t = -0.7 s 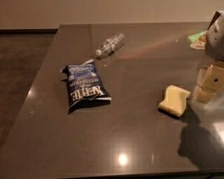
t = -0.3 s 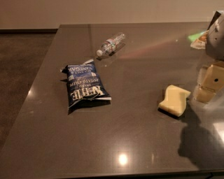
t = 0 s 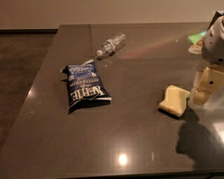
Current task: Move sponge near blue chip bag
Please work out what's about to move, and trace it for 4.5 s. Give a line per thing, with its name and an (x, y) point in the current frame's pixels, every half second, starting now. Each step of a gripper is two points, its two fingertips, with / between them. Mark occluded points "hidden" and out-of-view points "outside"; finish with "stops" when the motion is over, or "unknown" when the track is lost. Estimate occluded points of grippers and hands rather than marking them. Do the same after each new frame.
yellow sponge: (175, 100) (175, 100) (175, 100) (174, 100) (174, 100) (170, 92) (155, 84) (138, 79) (126, 78) (120, 79)
robot gripper: (192, 103)/(189, 50) (183, 114)/(182, 63) (177, 117)/(178, 72) (174, 115)/(175, 79) (171, 113)/(172, 86) (168, 102)/(167, 84) (155, 93)/(154, 80) (139, 89)/(137, 76) (127, 87)/(125, 75) (120, 87)/(119, 75)

